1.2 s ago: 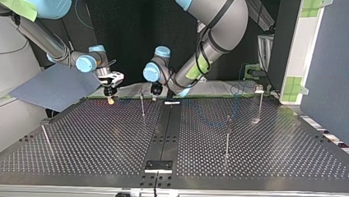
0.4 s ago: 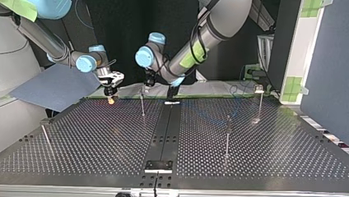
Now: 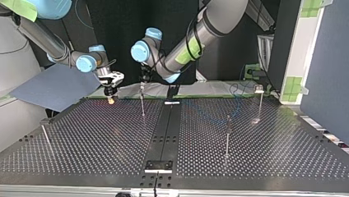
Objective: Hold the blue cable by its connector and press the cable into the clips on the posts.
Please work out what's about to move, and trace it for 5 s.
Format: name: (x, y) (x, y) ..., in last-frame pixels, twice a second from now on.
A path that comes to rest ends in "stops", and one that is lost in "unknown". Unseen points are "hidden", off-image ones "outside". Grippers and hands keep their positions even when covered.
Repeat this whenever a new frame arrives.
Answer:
blue cable: (191, 104) (191, 104) (191, 104) (191, 104) (191, 104) (191, 104) (191, 104) (189, 107) (187, 108) stops
robot's left gripper: (144, 86) (144, 85) (144, 86) (144, 86) (145, 85) (146, 86) (150, 86) (153, 83) (162, 76) (169, 66) (173, 57)
robot's right gripper: (114, 99) (114, 99) (114, 99) (114, 99) (114, 98) (114, 98) (114, 97) (109, 97) (97, 103) (90, 112) (90, 112)

